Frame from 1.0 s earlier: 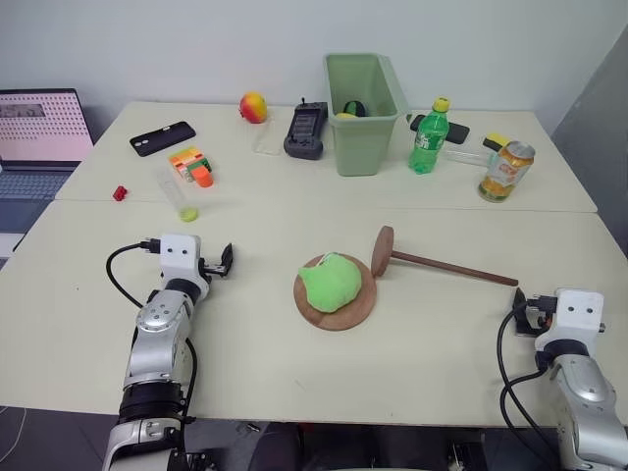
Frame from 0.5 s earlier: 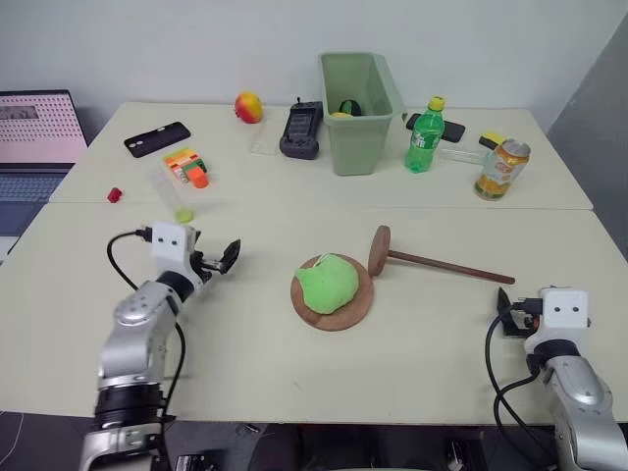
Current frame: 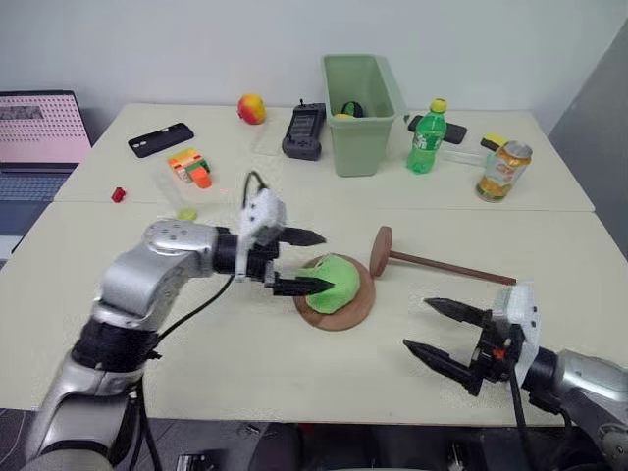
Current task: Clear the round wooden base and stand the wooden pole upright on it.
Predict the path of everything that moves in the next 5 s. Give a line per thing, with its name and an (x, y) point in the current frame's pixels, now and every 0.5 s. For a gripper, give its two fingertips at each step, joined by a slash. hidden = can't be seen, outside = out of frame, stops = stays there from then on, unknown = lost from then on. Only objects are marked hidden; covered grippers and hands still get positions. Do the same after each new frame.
green plush toy: (331, 284) (321, 255) (311, 220) (279, 180) (270, 200) (274, 199) (272, 196) (269, 197) stops
wooden pole with disc top: (426, 260) (427, 260) (429, 261) (428, 261) (426, 260) (431, 260) (431, 260) (429, 259) (427, 260) (333, 134) (318, 180)
left gripper: (335, 285)/(327, 240) (332, 269)/(323, 233) (321, 230)/(305, 206) (296, 179)/(270, 164) (293, 188)/(256, 173) (301, 275)/(294, 231) (344, 287)/(342, 234) (356, 300)/(357, 239) (350, 302)/(351, 242) (316, 355)/(293, 307) (295, 349)/(262, 307)
right gripper: (403, 340)/(424, 300) (398, 340)/(419, 299) (398, 330)/(422, 291) (397, 318)/(422, 280) (396, 307)/(422, 270) (424, 285)/(441, 243) (436, 292)/(435, 255) (432, 285)/(431, 264) (430, 274)/(432, 261) (319, 183)/(325, 174) (304, 215)/(311, 208)

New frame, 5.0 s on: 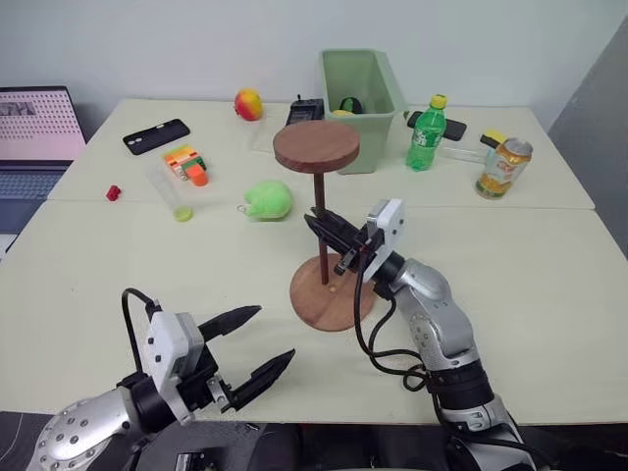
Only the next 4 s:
green plush toy: (268, 200) (268, 200) (268, 201) (268, 202) (271, 205) (273, 212) (268, 214) (267, 213) (266, 209)
wooden pole with disc top: (318, 180) (333, 184) (331, 186) (319, 189) (330, 205) (335, 216) (328, 218) stops
left gripper: (295, 349)/(262, 307) (297, 343)/(264, 302) (295, 345)/(262, 303) (296, 342)/(262, 301) (292, 332)/(256, 292) (289, 326)/(251, 286) stops
right gripper: (304, 215)/(311, 208) (317, 220)/(324, 213) (315, 222)/(322, 214) (308, 224)/(315, 216) (314, 241)/(320, 232) (317, 250)/(323, 242) (313, 253)/(318, 244) stops

